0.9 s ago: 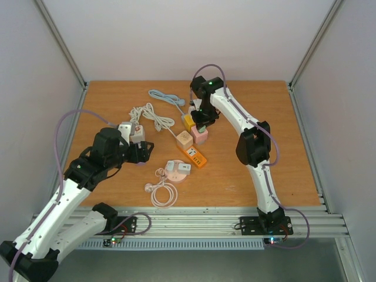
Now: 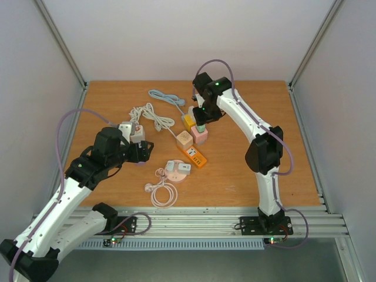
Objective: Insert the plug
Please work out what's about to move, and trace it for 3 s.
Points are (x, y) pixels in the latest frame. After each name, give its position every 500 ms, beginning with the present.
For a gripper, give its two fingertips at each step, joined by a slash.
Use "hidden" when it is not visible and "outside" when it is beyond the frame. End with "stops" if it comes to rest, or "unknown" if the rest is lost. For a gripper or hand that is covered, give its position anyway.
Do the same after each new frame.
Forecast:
robot's left gripper: (133, 143)/(153, 145) (133, 142)/(153, 145) (133, 142)/(153, 144) (130, 142)/(152, 143) (123, 142)/(145, 138) (108, 146)/(131, 144) (88, 144)/(114, 142)
robot's right gripper: (197, 124)/(203, 119) (197, 125)/(202, 121) (197, 126)/(201, 123) (197, 127)/(201, 123) (195, 126)/(206, 117) (227, 142)/(249, 131) (265, 140)/(294, 137)

